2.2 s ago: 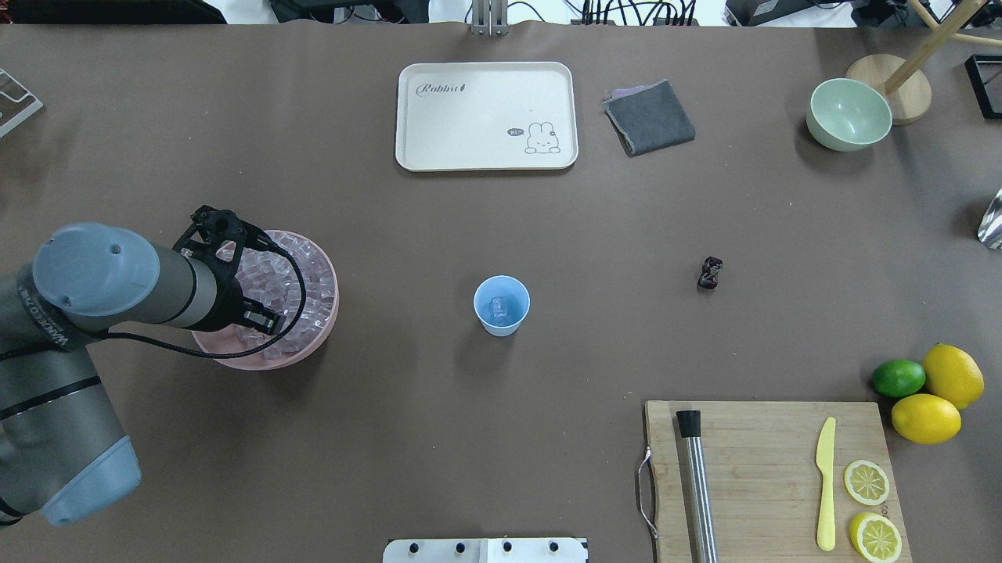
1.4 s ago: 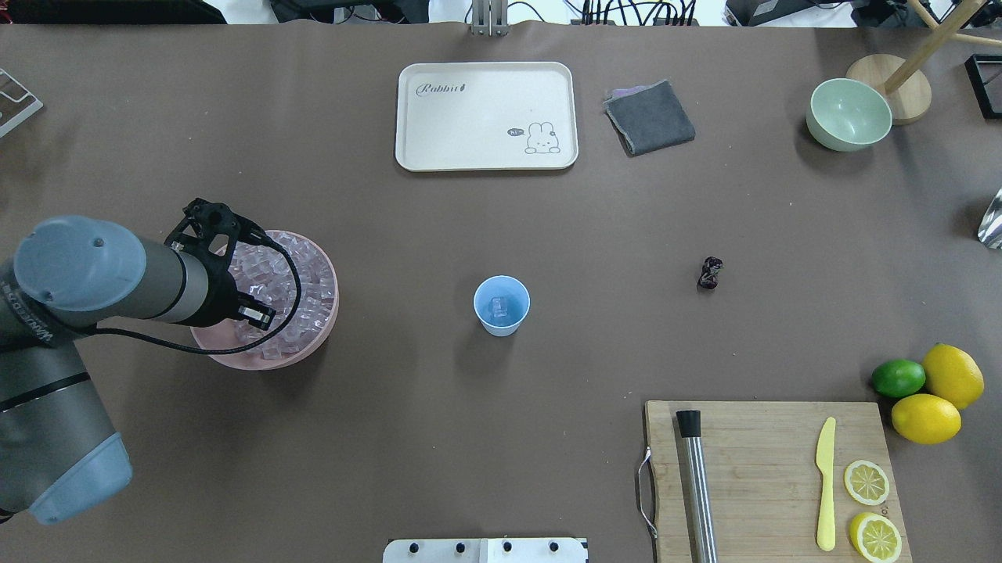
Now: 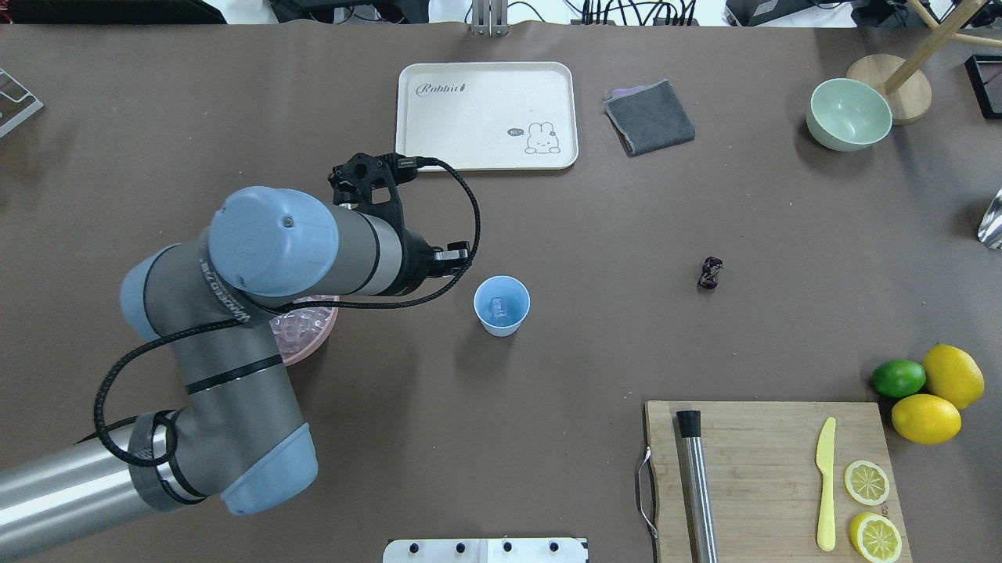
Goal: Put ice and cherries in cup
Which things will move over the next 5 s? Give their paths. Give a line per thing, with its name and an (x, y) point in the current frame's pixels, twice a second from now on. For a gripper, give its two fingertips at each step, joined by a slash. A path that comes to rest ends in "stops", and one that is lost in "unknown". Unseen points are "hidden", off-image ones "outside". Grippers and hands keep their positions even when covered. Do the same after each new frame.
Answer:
robot's left gripper: (443, 270)/(457, 267) (487, 286)/(502, 283) (491, 297)/(507, 294) (462, 303)/(523, 295) (346, 292)/(415, 297) (125, 241)/(197, 264) outside outside outside outside outside
robot's right gripper: outside outside outside outside (999, 199)/outside (875, 200)/(932, 207) (761, 202)/(823, 211) (734, 223)/(798, 229) (718, 261)/(779, 259) (703, 274)/(756, 277) (699, 282)/(739, 288)

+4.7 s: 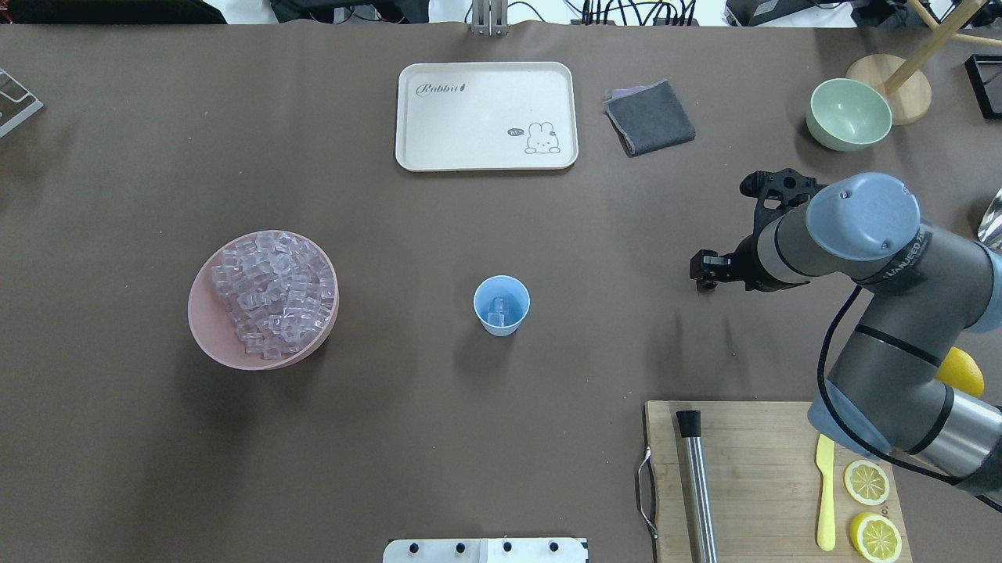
pair of dark cherries: (709, 274) (709, 274) (709, 274) (710, 273) (706, 270) (670, 253) hidden hidden hidden hidden hidden
robot's right gripper: (700, 278)/(747, 283) (699, 281)/(737, 287) (700, 274)/(730, 280) (700, 272)/(726, 278) (705, 272)/(706, 272) (664, 254)/(664, 254) (577, 262)/(578, 263) (514, 280)/(515, 280) (502, 300)/(503, 300) (488, 302)/(523, 303) (491, 286)/(556, 289)

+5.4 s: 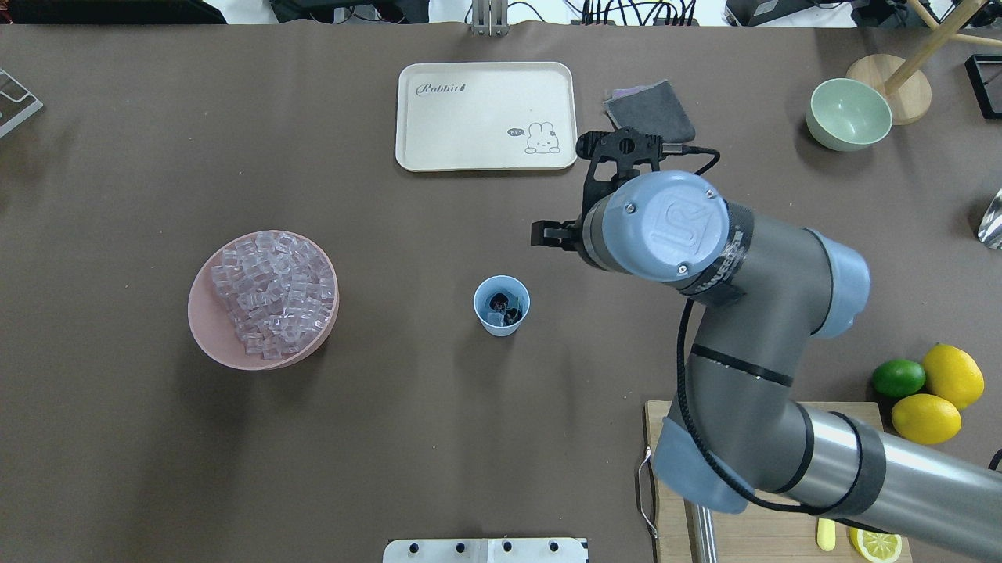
robot's right gripper: (556, 240)/(622, 243) (733, 180)/(805, 173) (987, 211)/outside outside outside outside outside outside outside stops

